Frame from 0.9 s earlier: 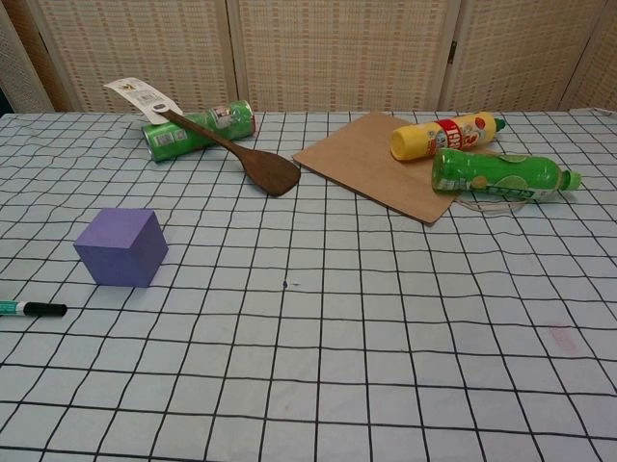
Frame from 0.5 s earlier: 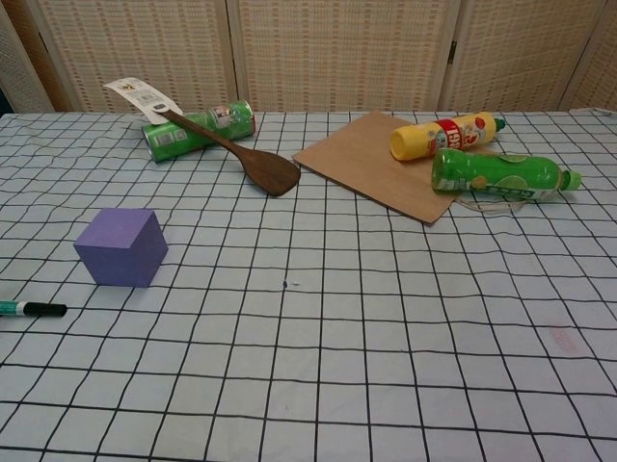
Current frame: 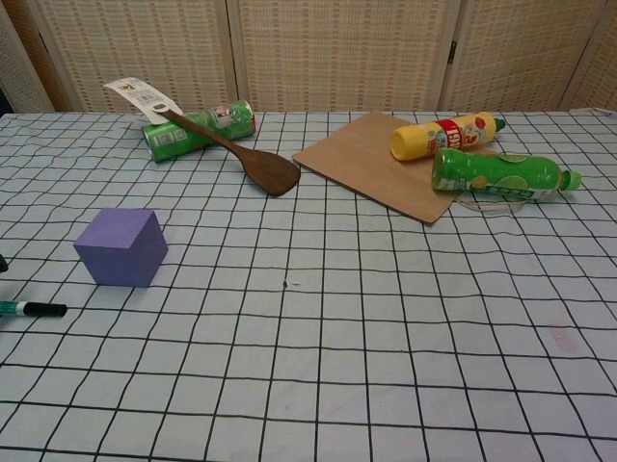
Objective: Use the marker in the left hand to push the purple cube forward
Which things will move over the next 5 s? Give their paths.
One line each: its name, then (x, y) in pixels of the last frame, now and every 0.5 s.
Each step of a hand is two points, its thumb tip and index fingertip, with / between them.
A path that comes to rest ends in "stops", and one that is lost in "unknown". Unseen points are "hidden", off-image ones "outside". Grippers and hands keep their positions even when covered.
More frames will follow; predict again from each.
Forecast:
purple cube: (121, 246) (121, 246) (121, 246) (121, 246) (121, 246) (121, 246) (141, 248) (184, 253) (233, 261) (286, 271) (345, 274)
green marker with black cap: (7, 308) (5, 309) (4, 305) (2, 283) (0, 240) (20, 231) (58, 233) (105, 235) (153, 241) (202, 252) (260, 263)
five-fingered robot hand: (0, 313)/(5, 268) (0, 313)/(0, 296) outside outside outside (7, 242)/(21, 225) (32, 241)/(47, 224) (80, 242)/(95, 225) (128, 247)/(143, 231) (175, 257)/(190, 240) (229, 264)/(244, 248)

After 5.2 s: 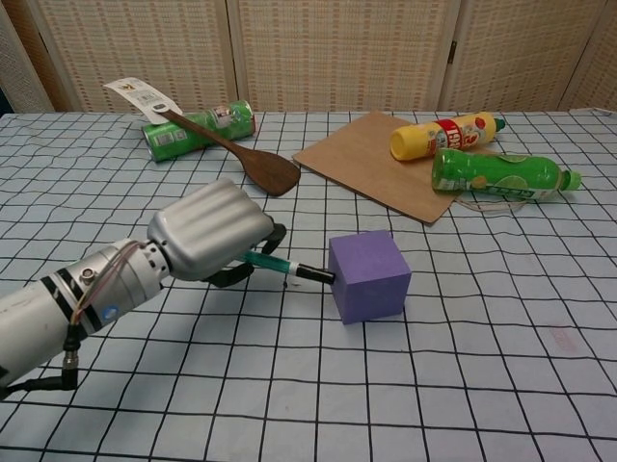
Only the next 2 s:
purple cube: (368, 275) (411, 276) stops
green marker with black cap: (283, 267) (313, 263) (223, 251) (98, 282) (105, 275)
five-fingered robot hand: (251, 268)/(266, 251) (279, 262)/(295, 247) (192, 254)/(207, 237) (64, 295)/(89, 268) (48, 316)/(112, 252)

